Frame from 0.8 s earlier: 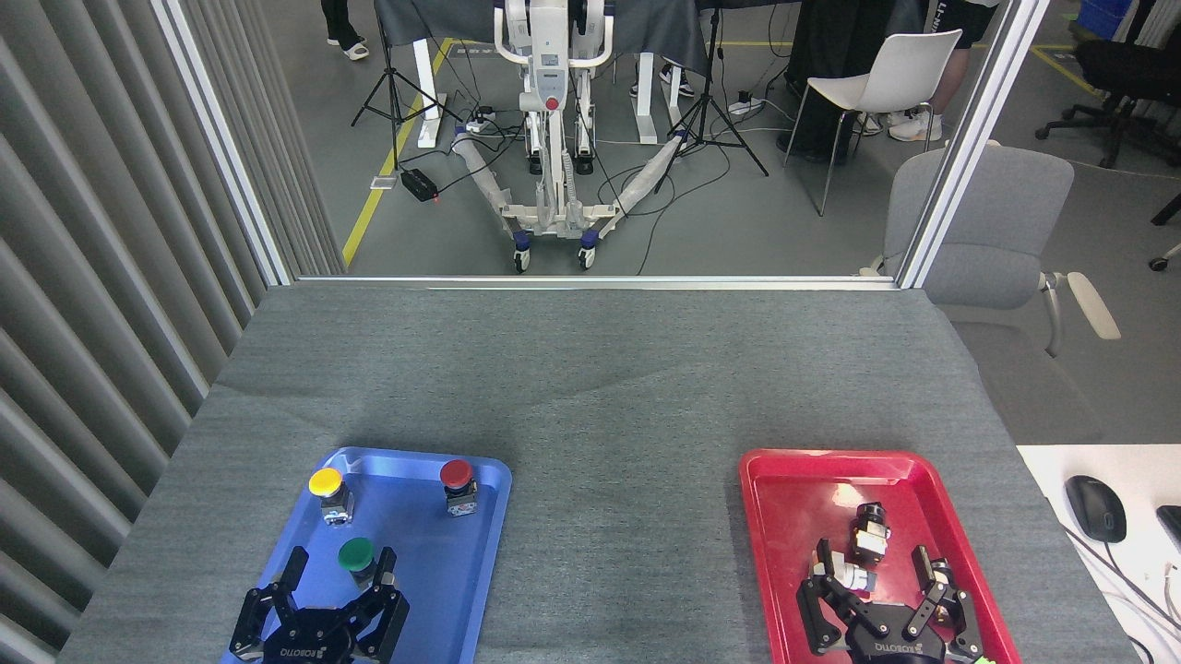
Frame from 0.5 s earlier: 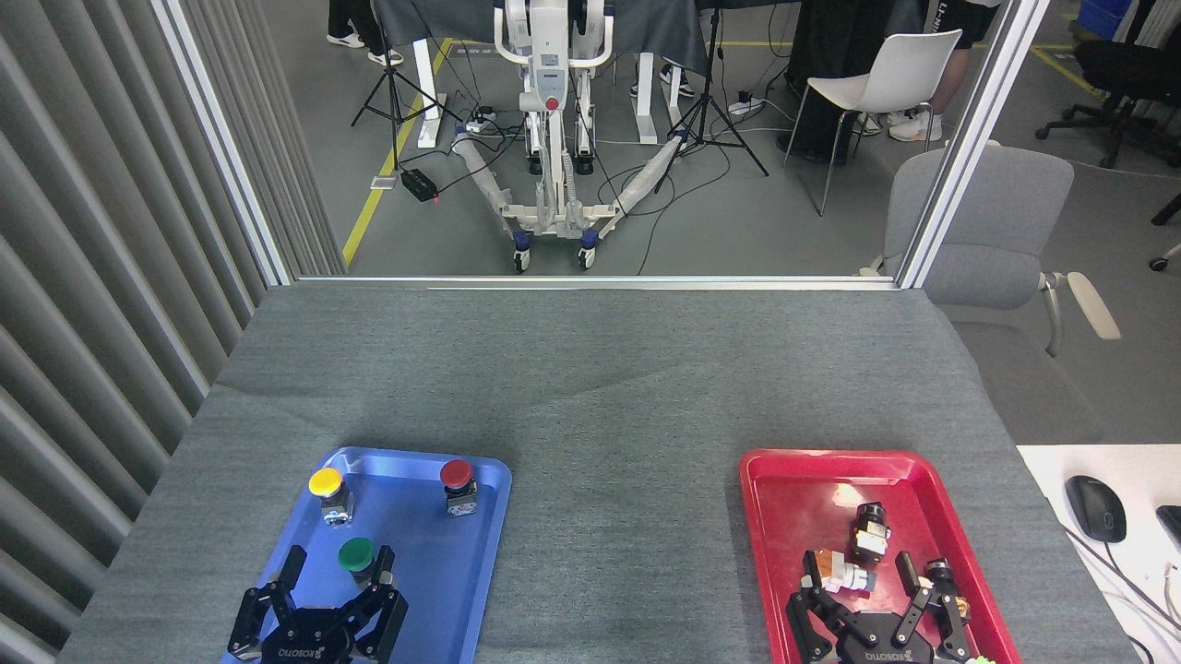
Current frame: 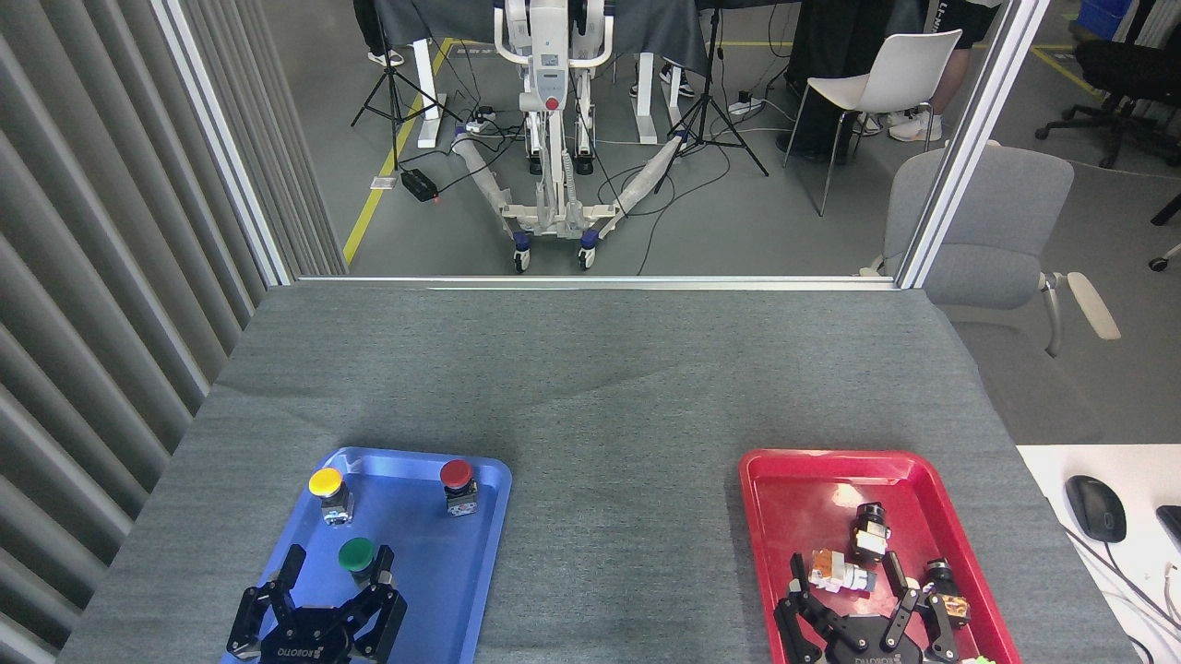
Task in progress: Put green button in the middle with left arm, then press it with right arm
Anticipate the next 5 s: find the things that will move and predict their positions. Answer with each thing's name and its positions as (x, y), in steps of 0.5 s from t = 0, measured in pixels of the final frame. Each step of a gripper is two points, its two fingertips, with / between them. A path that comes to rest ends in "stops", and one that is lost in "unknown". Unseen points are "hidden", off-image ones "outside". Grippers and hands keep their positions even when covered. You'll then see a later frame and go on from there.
robot's left gripper: (299, 540)/(380, 539) (300, 542)/(381, 542) (297, 543)/(378, 542) (298, 545)/(379, 543) (291, 552)/(373, 548) (290, 553)/(372, 549) (290, 552)/(372, 548) (281, 556)/(364, 548) (343, 570)/(425, 553) (343, 591)/(418, 571) (344, 572)/(404, 553)

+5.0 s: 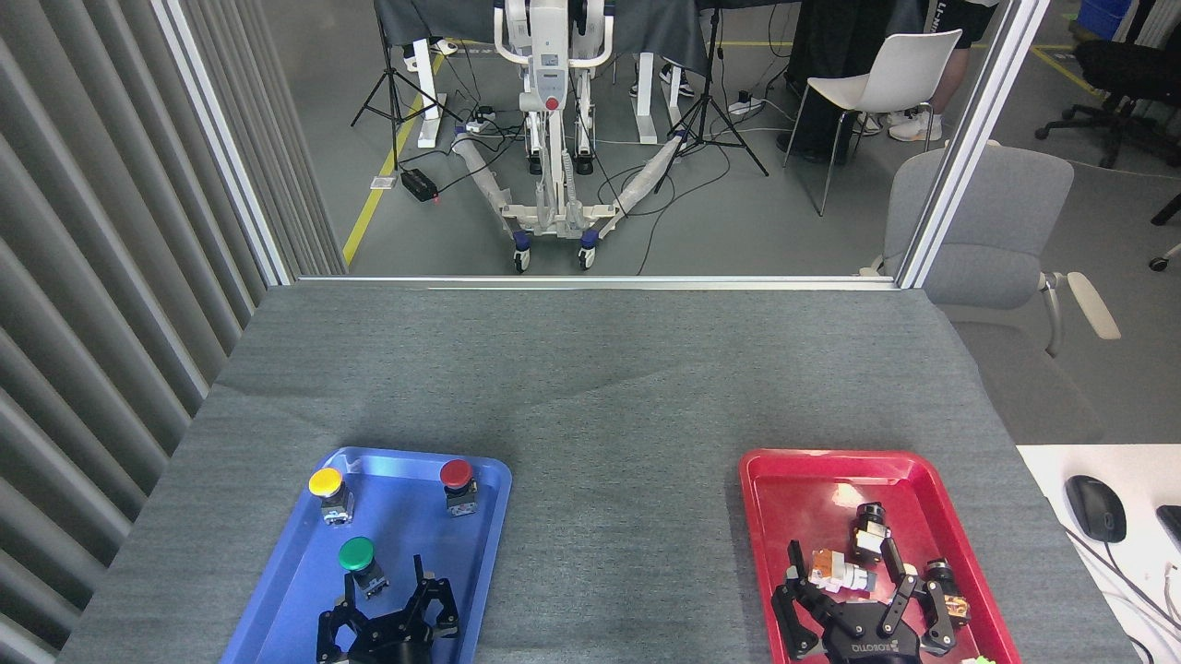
green push button: (364, 566) (370, 563) (499, 553) (601, 549) (630, 557) stops
robot's left gripper: (344, 572)/(405, 553) (357, 553)/(366, 550) (470, 502)/(470, 502) (620, 535)/(621, 536) (608, 525)/(665, 569) (544, 503)/(614, 536) (354, 524)/(437, 533) (315, 543)/(397, 547) (297, 555)/(379, 556) (291, 562)/(373, 562) (290, 563)/(373, 563)
robot's right gripper: (881, 538)/(795, 542) (881, 538)/(795, 542) (881, 538)/(795, 542) (880, 539)/(795, 543) (875, 538)/(789, 542) (863, 538)/(778, 543) (788, 526)/(753, 530) (669, 514)/(669, 514) (644, 529)/(644, 529) (653, 534)/(653, 534) (776, 537)/(695, 543)

